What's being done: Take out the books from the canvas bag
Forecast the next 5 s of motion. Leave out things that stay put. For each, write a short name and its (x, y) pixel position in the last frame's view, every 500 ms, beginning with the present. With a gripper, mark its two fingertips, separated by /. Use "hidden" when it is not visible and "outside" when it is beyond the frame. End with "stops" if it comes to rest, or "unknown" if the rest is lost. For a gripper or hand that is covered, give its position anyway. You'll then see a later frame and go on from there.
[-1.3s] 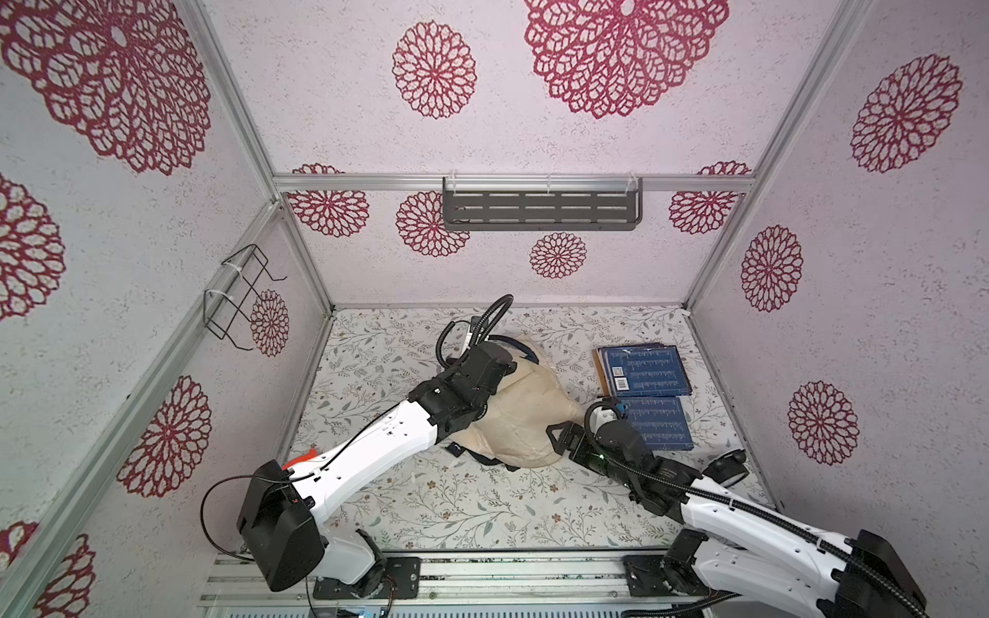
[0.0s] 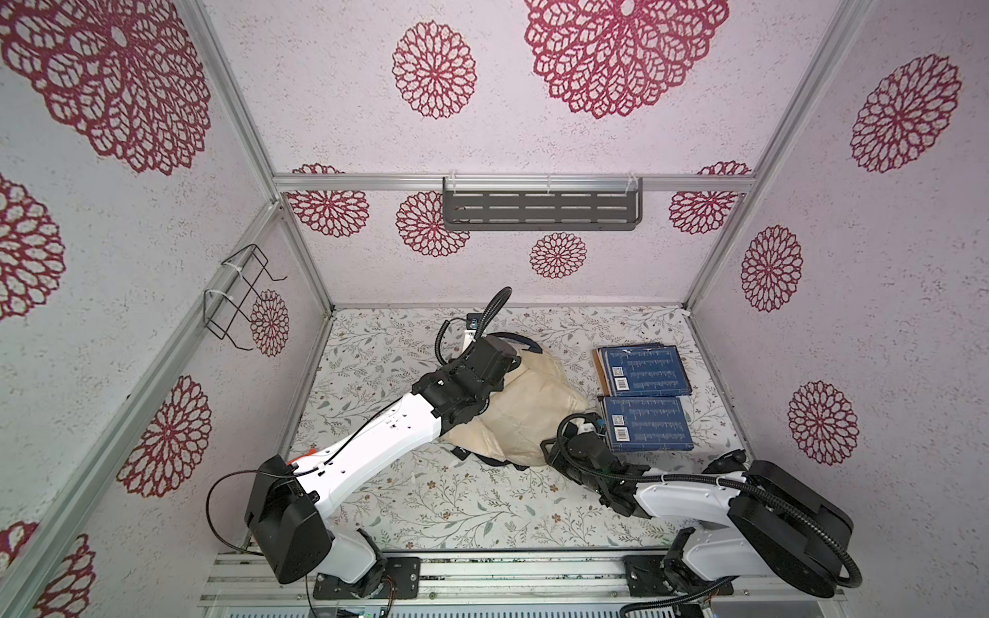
beige canvas bag: (516, 402) (512, 393) (507, 384) (503, 375) (499, 366) stops
robot's left gripper: (478, 358)/(478, 358) (479, 362)/(479, 362) (459, 357)/(483, 355) (425, 329)/(468, 321) (388, 333)/(432, 322) (376, 343)/(420, 329) (375, 347)/(418, 334) (368, 363)/(412, 348) (337, 393)/(379, 373) (324, 399)/(363, 379) (328, 392)/(365, 374)
robot's right gripper: (541, 445)/(551, 451) (541, 436)/(542, 436) (536, 417)/(537, 418) (530, 389)/(531, 390) (533, 377)/(534, 377) (536, 373)/(541, 375) (529, 361)/(556, 370) (568, 342)/(604, 351) (647, 366)/(689, 386) (661, 384)/(704, 400) (659, 391)/(701, 404)

